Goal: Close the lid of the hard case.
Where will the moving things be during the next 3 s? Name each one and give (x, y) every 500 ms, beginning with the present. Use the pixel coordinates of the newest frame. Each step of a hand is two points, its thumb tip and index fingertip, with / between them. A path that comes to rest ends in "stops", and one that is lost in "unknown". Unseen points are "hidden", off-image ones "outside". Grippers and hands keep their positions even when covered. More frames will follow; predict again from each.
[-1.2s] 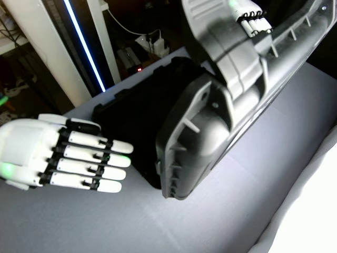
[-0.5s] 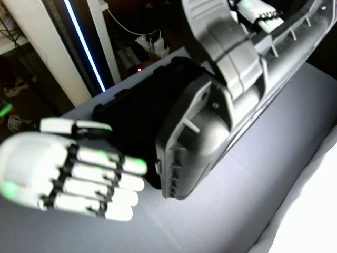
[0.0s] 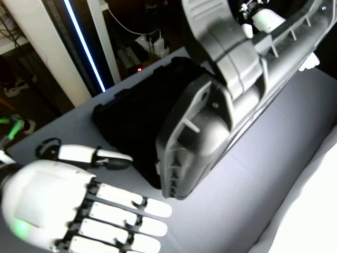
black hard case lid: (238, 91) (229, 88) (220, 85) (188, 87) (176, 93) (175, 101) (178, 114)
left robot hand: (132, 161)/(171, 211) (139, 151)/(180, 199) (146, 141)/(189, 187) (123, 124)/(175, 158) (112, 118)/(165, 147) (106, 118)/(152, 144) (100, 128)/(134, 151)
right robot hand: (253, 53)/(301, 70) (255, 52)/(299, 72) (256, 51)/(296, 74) (243, 43)/(282, 67) (231, 37)/(272, 63) (221, 35)/(258, 53) (219, 42)/(258, 50)

